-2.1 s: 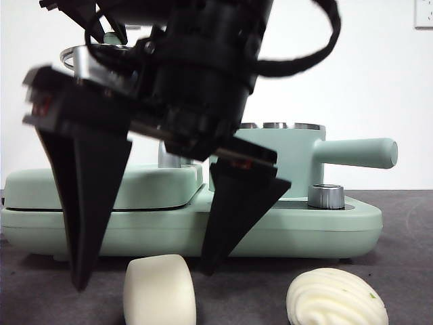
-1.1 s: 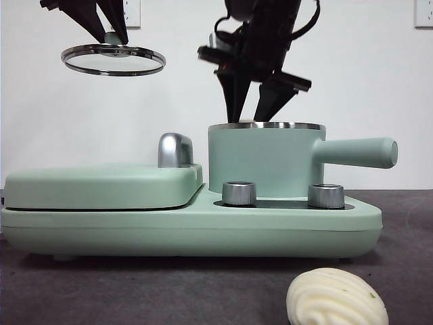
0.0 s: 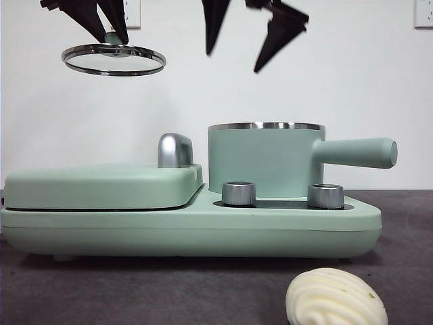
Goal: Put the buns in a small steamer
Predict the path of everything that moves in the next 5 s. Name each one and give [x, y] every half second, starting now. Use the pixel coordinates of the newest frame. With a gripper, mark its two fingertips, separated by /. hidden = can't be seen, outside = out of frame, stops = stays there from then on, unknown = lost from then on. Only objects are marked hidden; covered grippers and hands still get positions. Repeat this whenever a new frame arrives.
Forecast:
swirled white steamed bun: [336, 303] [336, 303] [336, 303] [336, 303] [334, 298] [309, 221] [265, 76] hidden hidden hidden hidden
glass lid with green knob: [114, 58] [114, 58] [115, 58] [116, 58] [116, 58] [117, 57] [118, 57] [118, 57] [120, 57] [141, 54] [187, 47]
left gripper: [104, 43]/[127, 44] [104, 43]/[127, 44] [105, 43]/[128, 43] [106, 42]/[129, 43] [106, 42]/[129, 43] [107, 42]/[130, 43] [108, 42]/[131, 43] [108, 42]/[131, 43] [110, 41]/[133, 42] [129, 37]/[154, 38] [173, 27]/[198, 27]
right gripper: [208, 56]/[256, 72] [263, 1]/[304, 13] [359, 50]/[418, 100] [323, 299]/[401, 282] [306, 305]/[365, 287] [293, 222]/[331, 211] [257, 84]/[282, 84] [270, 141]/[296, 142] [271, 112]/[310, 116] [279, 66]/[322, 74] outside

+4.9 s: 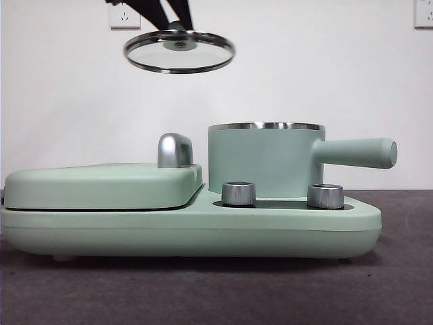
glass lid with green knob: [179, 49] [238, 32] [270, 29] [280, 82] [273, 99] [266, 111] [264, 112] [267, 117] stops
left gripper: [166, 30]/[191, 30] [220, 8]/[248, 5] [250, 3]/[281, 3] [264, 66]/[292, 63] [259, 86]/[284, 82] [255, 102]/[278, 98] [253, 103]/[275, 99] [256, 109]/[280, 105] [241, 90]/[277, 76] [202, 28]/[238, 0] outside

